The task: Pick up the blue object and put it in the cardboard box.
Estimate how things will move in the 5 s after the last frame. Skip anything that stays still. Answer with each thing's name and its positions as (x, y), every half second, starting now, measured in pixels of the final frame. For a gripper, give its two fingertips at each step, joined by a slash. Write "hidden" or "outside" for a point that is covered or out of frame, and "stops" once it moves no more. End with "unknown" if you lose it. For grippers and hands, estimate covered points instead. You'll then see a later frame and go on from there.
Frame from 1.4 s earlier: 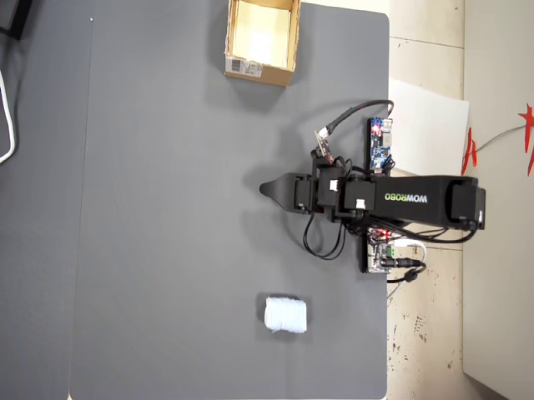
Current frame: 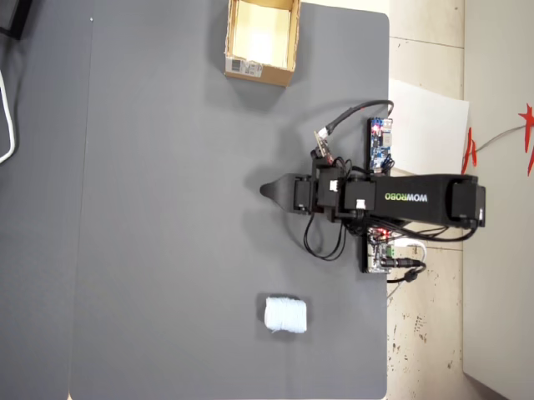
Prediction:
light blue yarn spool: (285, 314) (285, 314) (285, 314) (285, 314) (285, 314) (285, 314) (285, 314) (285, 314) (283, 315) (268, 303) (242, 231)
black robot gripper: (260, 190)/(266, 192) (264, 216)/(269, 214) (269, 241)/(272, 237) (282, 285)/(283, 275) (289, 322)/(290, 298) (274, 341)/(280, 304) (276, 338)/(282, 301) (281, 332)/(287, 299) (278, 332)/(285, 303) (260, 315)/(271, 293) (232, 228)/(247, 227)

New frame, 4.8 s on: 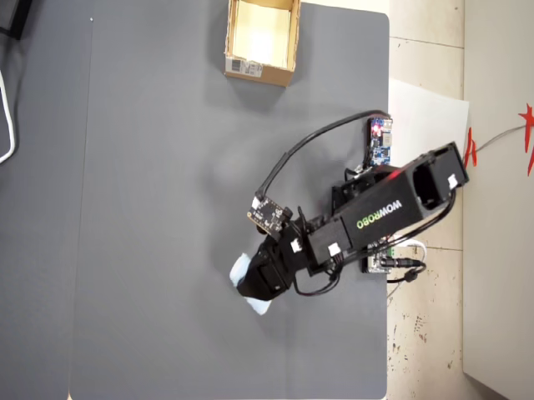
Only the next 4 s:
light blue yarn spool: (252, 283) (226, 153) (245, 35) (254, 10) (255, 20) stops
black robot gripper: (239, 291)/(255, 276) (222, 133)/(234, 154) (253, 22)/(247, 46) (265, 0)/(255, 23) (266, 0)/(259, 23) (254, 28)/(254, 53) (246, 73)/(252, 96) (251, 133)/(257, 145) (255, 193)/(261, 194)

